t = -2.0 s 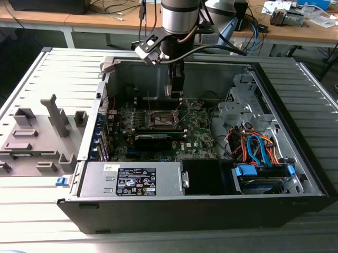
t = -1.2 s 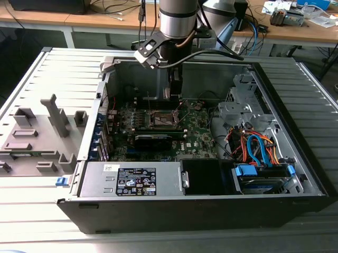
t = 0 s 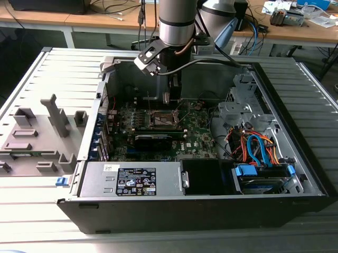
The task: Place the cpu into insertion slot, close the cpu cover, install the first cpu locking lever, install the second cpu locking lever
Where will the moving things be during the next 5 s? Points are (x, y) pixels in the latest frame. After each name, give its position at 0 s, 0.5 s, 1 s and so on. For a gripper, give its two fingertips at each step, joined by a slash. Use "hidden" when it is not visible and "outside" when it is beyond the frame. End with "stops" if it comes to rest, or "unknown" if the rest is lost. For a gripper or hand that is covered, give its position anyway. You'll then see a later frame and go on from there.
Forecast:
silver CPU chip: (171, 98) (171, 98) (170, 100) (170, 102) (170, 103) (169, 104) (168, 104) (167, 104) (166, 106) stops
gripper: (173, 105)/(172, 94) (173, 105)/(172, 95) (173, 106)/(172, 95) (172, 110)/(171, 100) (172, 110)/(171, 100) (171, 110)/(170, 100) (170, 111)/(169, 101) (169, 112)/(168, 101) (168, 113)/(167, 102) stops

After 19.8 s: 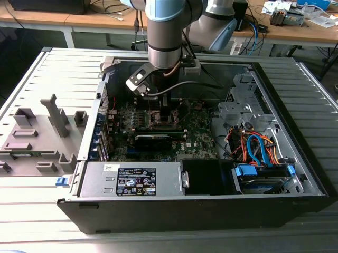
gripper: (164, 121)/(164, 114) (164, 120)/(164, 118) (164, 119)/(164, 119) (164, 120)/(164, 120) (164, 121)/(164, 120) (164, 118)/(164, 118) (164, 117)/(164, 116) (165, 114)/(165, 114) (164, 114)/(164, 114) (165, 112)/(165, 112) (165, 111)/(165, 110)

